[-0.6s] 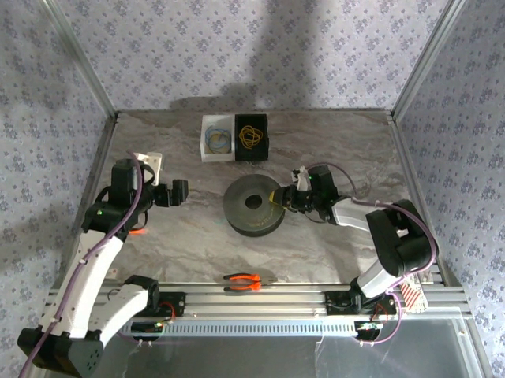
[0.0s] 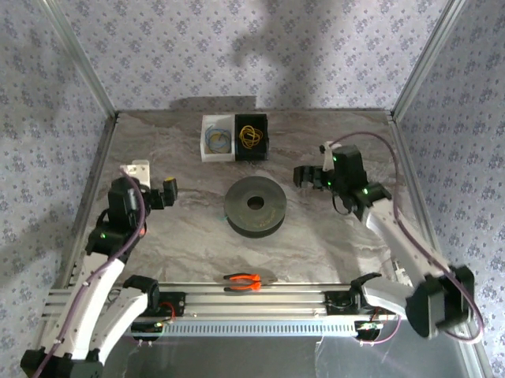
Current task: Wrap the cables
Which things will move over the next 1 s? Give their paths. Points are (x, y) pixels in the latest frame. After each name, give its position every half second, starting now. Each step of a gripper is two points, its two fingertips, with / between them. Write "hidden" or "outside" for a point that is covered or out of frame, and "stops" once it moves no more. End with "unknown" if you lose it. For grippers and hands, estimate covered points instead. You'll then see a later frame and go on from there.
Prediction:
robot's left gripper: (137, 180)/(169, 179) (122, 202)/(152, 192) (133, 191)/(160, 184)
robot's right gripper: (297, 172)/(324, 171) (337, 193)/(366, 192) (339, 177)/(367, 178)

